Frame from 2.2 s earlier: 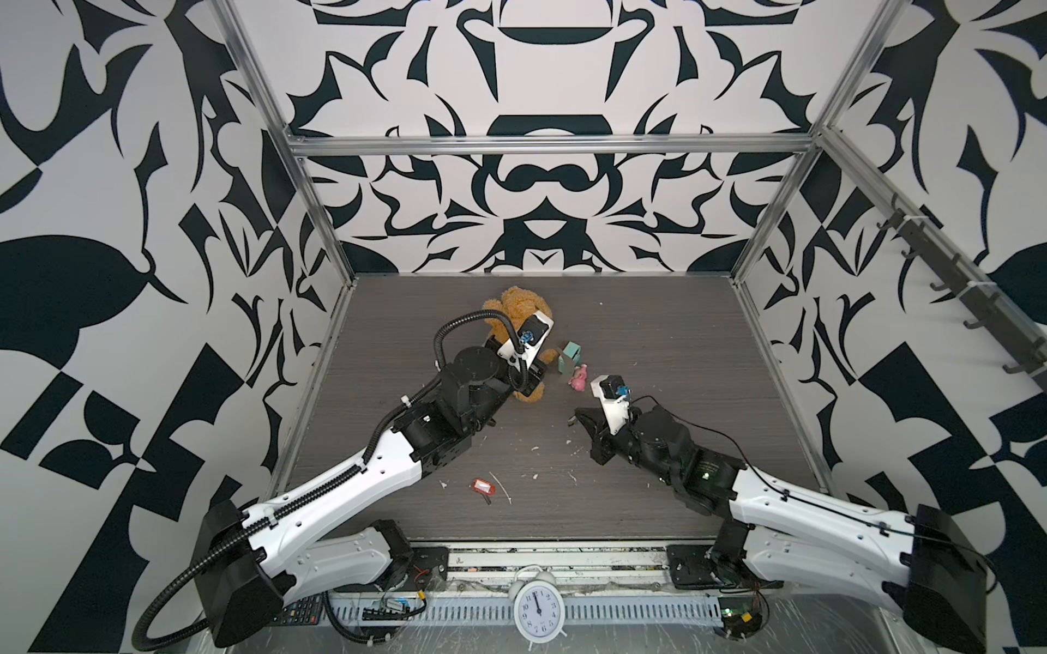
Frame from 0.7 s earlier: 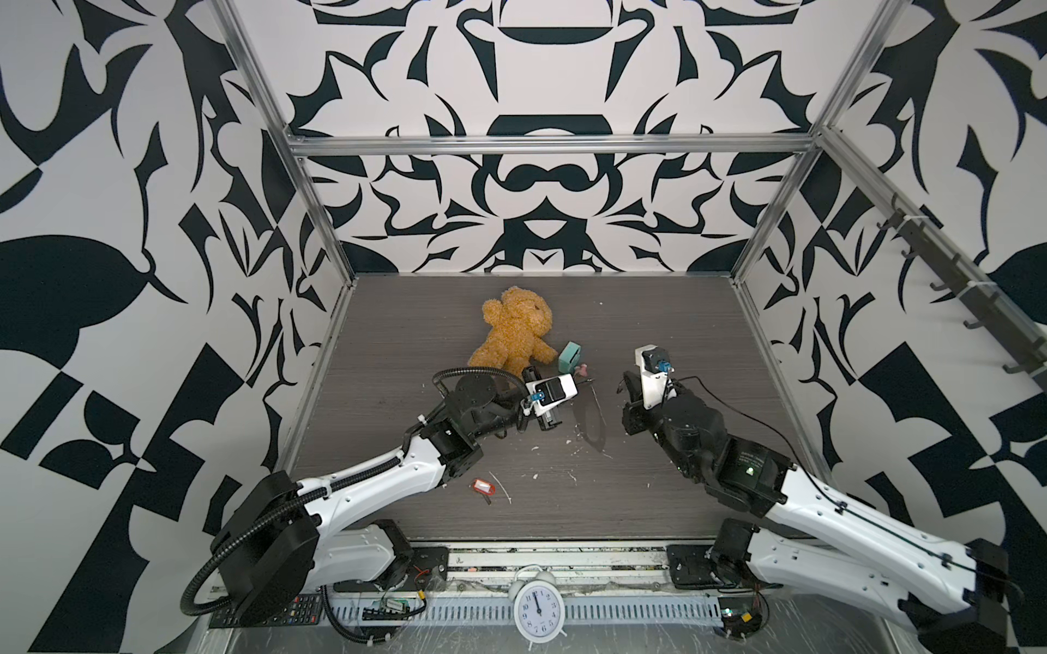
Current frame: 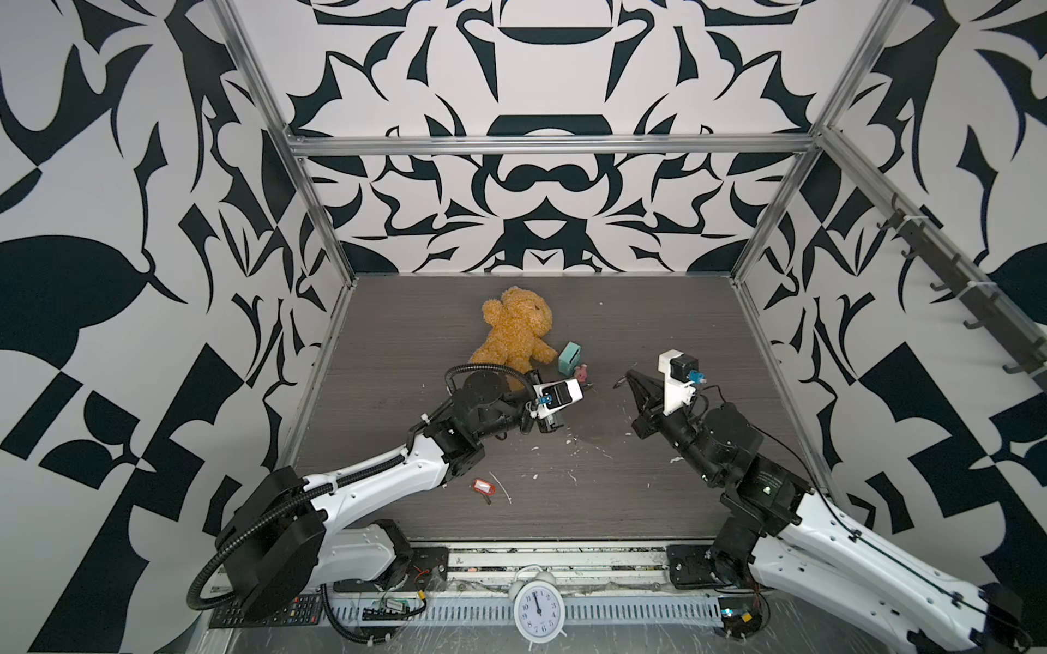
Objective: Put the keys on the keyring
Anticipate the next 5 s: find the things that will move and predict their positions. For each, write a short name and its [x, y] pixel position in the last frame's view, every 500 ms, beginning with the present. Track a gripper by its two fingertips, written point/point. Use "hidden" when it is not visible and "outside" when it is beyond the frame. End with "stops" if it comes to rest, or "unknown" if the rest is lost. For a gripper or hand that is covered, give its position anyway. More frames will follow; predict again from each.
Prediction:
small dark key: [618, 384] [602, 402] [597, 404] [598, 405] [599, 405] [597, 407] [599, 407] [599, 410] [596, 409] [589, 403] [585, 392]
robot's right gripper: [628, 372]/[628, 372] [609, 392]/[609, 392] [603, 399]/[603, 399] [606, 398]/[606, 398] [608, 398]/[608, 398] [607, 398]/[607, 398] [607, 397]/[607, 397] [604, 398]/[604, 398] [603, 398]/[603, 397] [614, 399]/[626, 389] [601, 405]/[621, 390]

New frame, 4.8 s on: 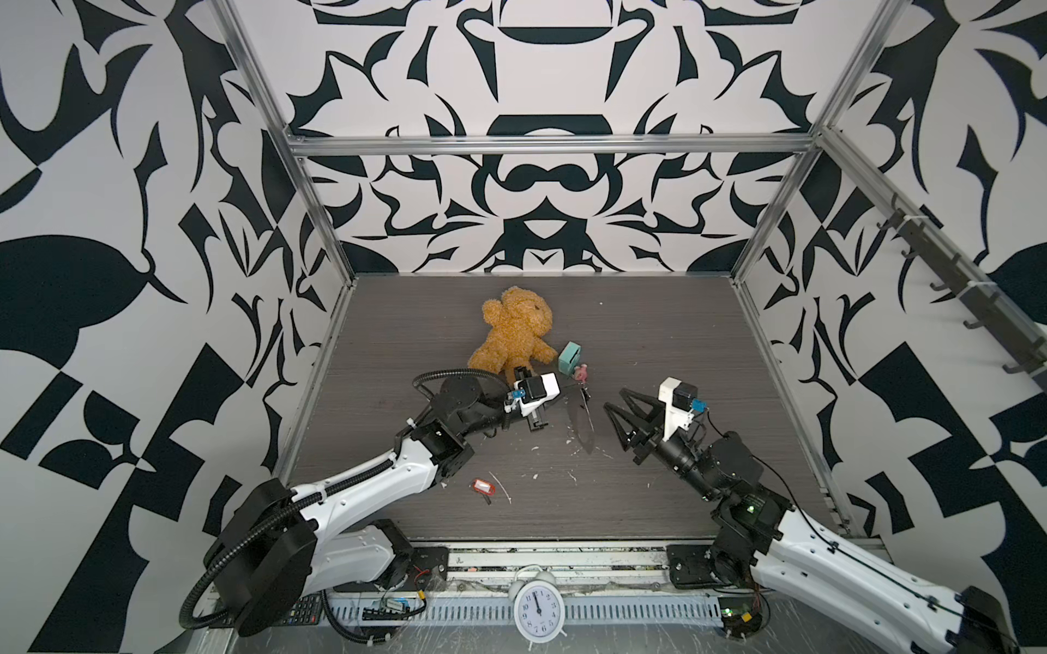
keyring with grey metal plate: [581, 420] [574, 401] [573, 392] [582, 408] [587, 428] [591, 433] [593, 435] stops
small dark key: [586, 397] [585, 383] [585, 376] [589, 387] [595, 404] [600, 409] [601, 411] [602, 414] stops
robot's left gripper: [581, 382]/[581, 382] [574, 364]/[574, 364] [577, 358]/[577, 358] [582, 374]/[582, 374] [593, 392]/[593, 392] [598, 396]/[598, 396] [602, 398]/[602, 398] [603, 403]/[603, 403] stops
robot's right gripper: [606, 404]/[620, 392] [604, 391]/[634, 377] [625, 390]/[662, 377] [616, 401]/[644, 389] [609, 412]/[626, 399] [609, 417]/[622, 405] [600, 419]/[614, 405] [603, 415]/[614, 404] [599, 419]/[608, 407] stops

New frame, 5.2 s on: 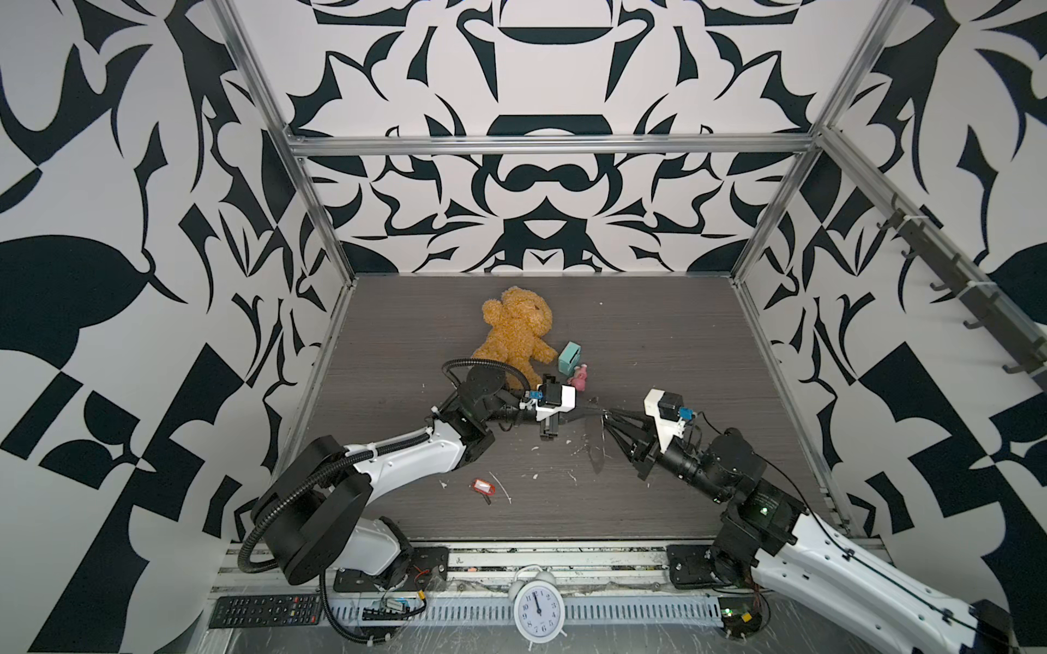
keyring with grey metal plate: [594, 443] [593, 442] [595, 443] [599, 443] [604, 440] [613, 426] [622, 420] stops
small dark key: [604, 422] [603, 422] [605, 422] [611, 421] [616, 418] [628, 411] [636, 408] stops
robot's left gripper: [604, 410]/[604, 410] [604, 412]/[604, 412] [604, 412]/[604, 412] [604, 411]/[604, 411] [604, 394]/[605, 414] [605, 370]/[609, 393] [602, 353]/[611, 378] [609, 351]/[617, 376] [620, 371]/[624, 394] [632, 386]/[634, 406] [636, 386]/[637, 398]
robot's right gripper: [601, 420]/[607, 413] [599, 421]/[605, 412] [601, 419]/[603, 416] [605, 416]/[606, 415] [614, 411]/[615, 411] [628, 404]/[628, 404] [640, 397]/[640, 397] stops

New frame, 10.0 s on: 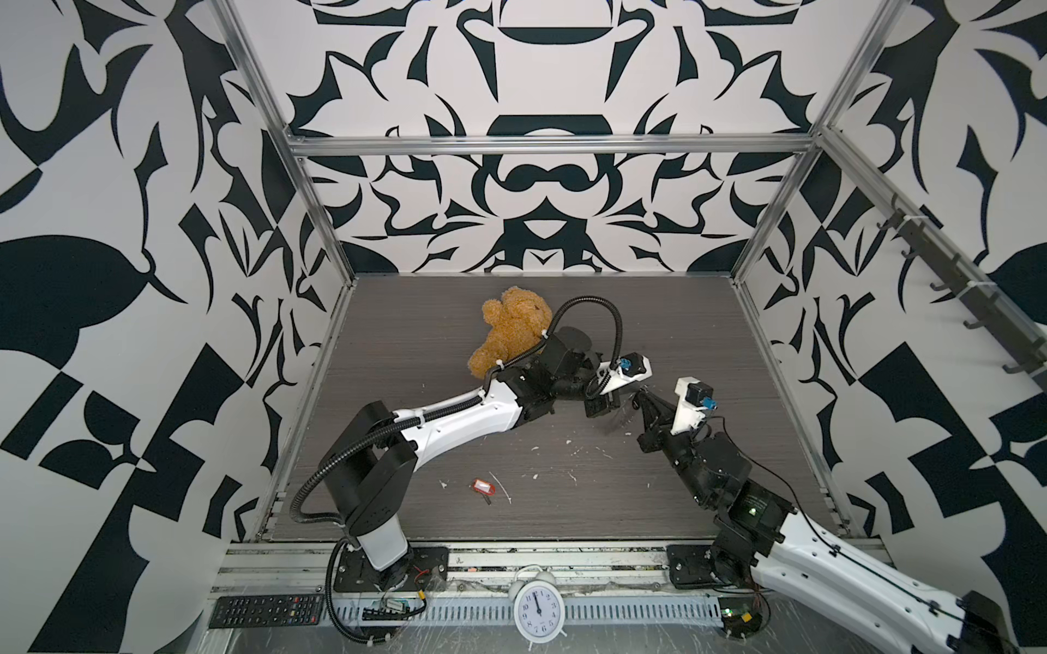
robot's left gripper: [636, 386]/[636, 386] [635, 388]/[635, 388] [633, 386]/[633, 386] [633, 383]/[633, 383] [633, 383]/[633, 383] [631, 379]/[633, 388] [602, 354]/[619, 387] [604, 357]/[618, 389] [616, 366]/[626, 394] [629, 377]/[636, 401] [632, 379]/[638, 399]

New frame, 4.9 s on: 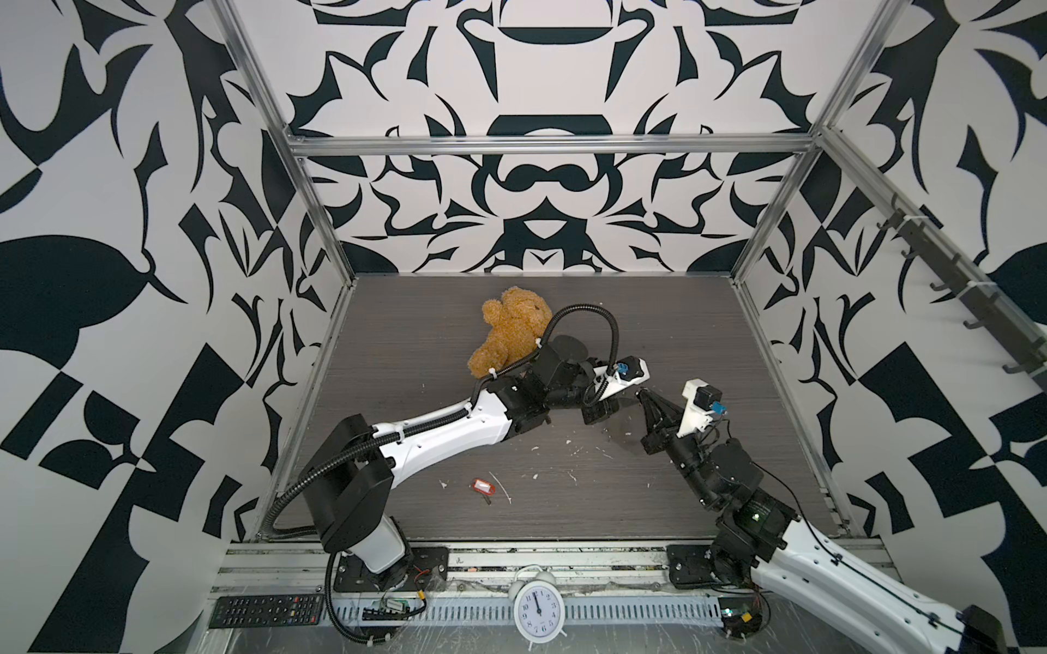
keyring with grey metal plate: [622, 417] [623, 419] [623, 423] [610, 427] [587, 445] [561, 451] [562, 446] [560, 443] [555, 442] [553, 438] [545, 445]
small dark key: [640, 401] [641, 401] [638, 402] [625, 404] [602, 421] [576, 430] [573, 423] [569, 419] [558, 420] [545, 420] [539, 423]
robot's left gripper: [631, 379]/[637, 400] [637, 386]/[639, 391] [637, 389]/[637, 389] [621, 387]/[621, 387] [598, 407]/[598, 407] [566, 419]/[566, 419] [567, 412]/[567, 412] [554, 413]/[554, 413] [551, 410]/[551, 410] stops
robot's right gripper: [642, 392]/[643, 392] [643, 392]/[643, 392] [643, 392]/[644, 392] [628, 391]/[628, 391] [607, 411]/[607, 411] [576, 414]/[577, 414] [585, 402]/[586, 402] [567, 402]/[567, 402] [576, 401]/[584, 397] [589, 413]/[605, 406] [602, 404]/[619, 398]

